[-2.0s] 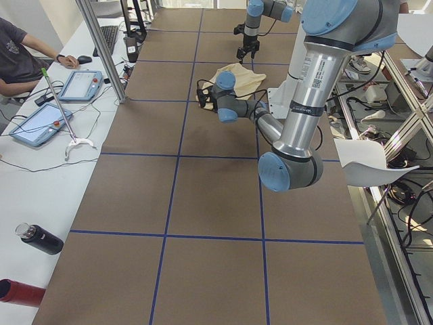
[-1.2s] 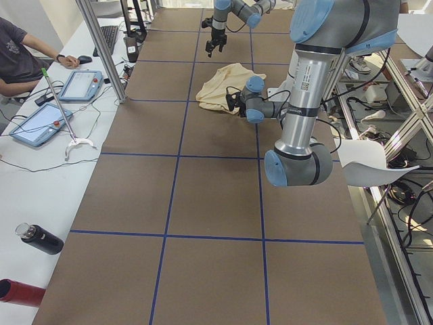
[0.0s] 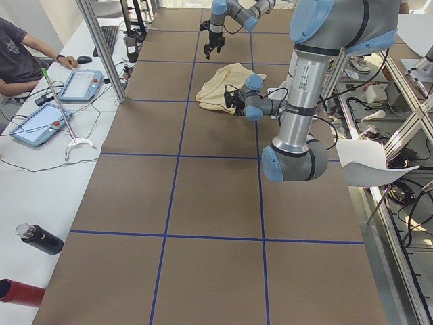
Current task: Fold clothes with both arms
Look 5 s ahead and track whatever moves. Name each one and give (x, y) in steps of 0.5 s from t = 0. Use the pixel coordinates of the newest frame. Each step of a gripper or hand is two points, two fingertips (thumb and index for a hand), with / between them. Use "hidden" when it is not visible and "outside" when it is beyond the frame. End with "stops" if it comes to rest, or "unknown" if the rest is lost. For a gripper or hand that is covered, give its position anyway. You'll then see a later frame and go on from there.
pale yellow shirt: (229, 87) (226, 91) (222, 95) (211, 101) stops
person's hand: (70, 68)/(77, 66) (70, 68)/(77, 66) (70, 68)/(78, 66) (70, 67)/(78, 66) (70, 67)/(78, 66) (70, 67)/(78, 65) (70, 66)/(78, 65) (54, 67)/(60, 68) (38, 67)/(43, 70) outside outside
robot's left gripper: (235, 114)/(233, 107) (228, 111)/(227, 110) (199, 114)/(199, 113) (173, 110)/(173, 109) (179, 112)/(179, 104) (181, 112)/(181, 105) (181, 111)/(182, 103) (181, 110)/(182, 103) (181, 111)/(182, 103) (182, 108)/(182, 101) (199, 105)/(198, 97)
robot's right gripper: (209, 59)/(218, 54) (209, 60)/(218, 54) (209, 60)/(218, 54) (210, 67)/(219, 61) (220, 80)/(229, 76) (232, 89)/(243, 86) (236, 91)/(247, 88) (237, 91)/(248, 89) (239, 92)/(245, 91) (240, 90)/(241, 90) (241, 86)/(242, 86)

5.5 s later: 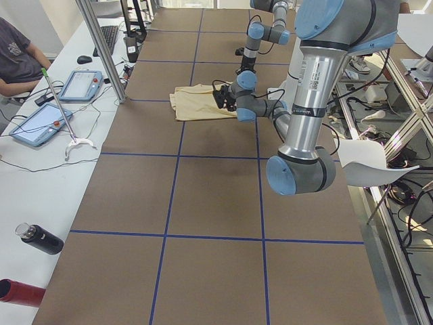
robot's left gripper: (230, 109)/(226, 102) (242, 116)/(238, 109) (245, 115)/(241, 110) (249, 117)/(245, 110) (248, 114)/(247, 112) (247, 110)/(247, 110) (250, 115)/(245, 107) (250, 117)/(245, 109) (248, 117)/(243, 110) (246, 116)/(242, 109) (242, 112)/(242, 112)

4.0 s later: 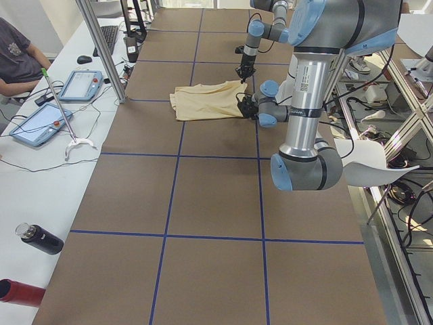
robot's left gripper: (248, 117)/(243, 110) (246, 116)/(242, 109) (242, 113)/(242, 111) (247, 104)/(246, 103) (249, 92)/(249, 92) (220, 96)/(220, 95) (198, 107)/(198, 106) (187, 115)/(186, 111) (180, 116)/(176, 102) (178, 123)/(179, 107) (172, 151)/(182, 135)
robot's right gripper: (242, 84)/(243, 84) (242, 83)/(243, 83) (243, 83)/(243, 83) (243, 82)/(243, 82) (244, 68)/(245, 68) (215, 68)/(215, 68) (192, 81)/(192, 81) (180, 85)/(184, 85) (162, 67)/(174, 65) (169, 46)/(179, 43) (179, 23)/(184, 19)

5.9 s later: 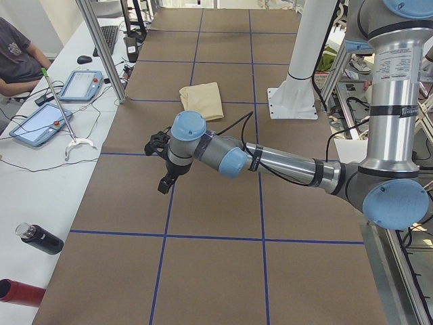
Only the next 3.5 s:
robot's left gripper: (167, 192)/(181, 173) (171, 198)/(184, 178) (172, 200)/(185, 180) (174, 201)/(186, 181) (176, 202)/(188, 182) (175, 195)/(188, 176) (176, 194)/(190, 175) (176, 191)/(190, 171)
robot's right gripper: (202, 5)/outside (213, 4)/outside (214, 4)/outside stops

